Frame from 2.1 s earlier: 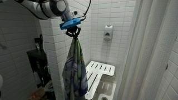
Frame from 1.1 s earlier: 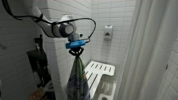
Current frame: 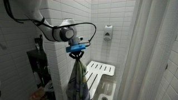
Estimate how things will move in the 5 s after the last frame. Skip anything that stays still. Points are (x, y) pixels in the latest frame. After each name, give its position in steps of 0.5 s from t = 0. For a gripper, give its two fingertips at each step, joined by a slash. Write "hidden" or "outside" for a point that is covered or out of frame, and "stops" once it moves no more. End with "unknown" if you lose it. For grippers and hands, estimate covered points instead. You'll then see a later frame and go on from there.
colorful patterned towel: (78, 86) (78, 87) (82, 87) (83, 88) (84, 88) (84, 89) (84, 90) (84, 92) stops
gripper: (79, 62)/(78, 62) (79, 62)/(78, 62) (85, 66)/(85, 67) (87, 69)/(86, 70) (84, 69)/(84, 69) (84, 69)/(83, 69) (84, 72)/(83, 72) (84, 77)/(83, 77) (85, 81)/(85, 81) (86, 81)/(86, 81) (87, 79)/(86, 79)

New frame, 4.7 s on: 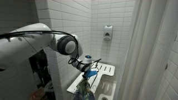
colorful patterned towel: (84, 92) (84, 92) (83, 92) (83, 92) (83, 93) (83, 93) (82, 94) (81, 94) (79, 93) (77, 93) (77, 93)
gripper: (87, 79)/(86, 79) (87, 79)/(86, 79) (87, 79)/(86, 79) (87, 79)/(86, 80) (87, 80)/(86, 80) (87, 82)/(86, 82) (86, 85)/(85, 85) (83, 85)/(82, 85) (76, 81)/(76, 81) (75, 81)/(75, 81) (86, 84)/(86, 84)

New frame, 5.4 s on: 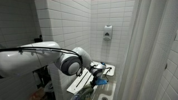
colorful patterned towel: (83, 94) (83, 94) (79, 93) (76, 92) (82, 94) (86, 94) (83, 94) (81, 94) (81, 95) (84, 96) (83, 96)
gripper: (93, 87)/(92, 87) (89, 84)/(88, 84) (79, 79)/(79, 79) (79, 79)/(79, 79) (90, 84)/(90, 84) (94, 86)/(94, 86) (85, 82)/(85, 82) (81, 84)/(81, 84) (83, 88)/(83, 88) (89, 93)/(88, 93) (85, 91)/(84, 91)

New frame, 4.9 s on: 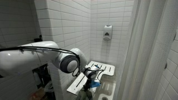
colorful patterned towel: (84, 96) (77, 94) (77, 94) (78, 92) (80, 91) (80, 91) (80, 90) (80, 90) (78, 88) (76, 85) (74, 79)
gripper: (86, 91)/(85, 91) (78, 86)/(77, 87) (83, 83)/(82, 84) (86, 78)/(85, 78) (87, 75)/(87, 75) (87, 76)/(87, 76) (88, 74)/(88, 75) (85, 72)/(85, 72) (79, 69)/(79, 70) (76, 61)/(76, 62) (76, 49)/(75, 50)

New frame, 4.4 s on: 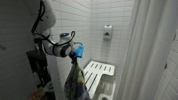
colorful patterned towel: (76, 86) (75, 80) (73, 74) (72, 73) (71, 72) (67, 68) (64, 67) (60, 66) (54, 67) (46, 69) (42, 69)
gripper: (77, 63)/(77, 64) (76, 51)/(76, 52) (74, 39)/(74, 40) (74, 36)/(74, 37) (72, 37)/(72, 37) (64, 25)/(64, 26) (63, 23)/(63, 24) (59, 22)/(58, 23) (53, 23)/(52, 23) (42, 27)/(42, 27) (39, 32)/(39, 33)

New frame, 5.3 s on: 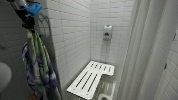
colorful patterned towel: (41, 69) (34, 66) (26, 58) (22, 57) (18, 55) (15, 55) (14, 56) (12, 58) (10, 60) (8, 63) (10, 67)
gripper: (35, 32)/(35, 32) (28, 28)/(27, 28) (19, 20)/(19, 21) (7, 11)/(8, 12) (4, 6)/(4, 6) (0, 7)/(0, 7) outside/(0, 8) outside outside outside outside

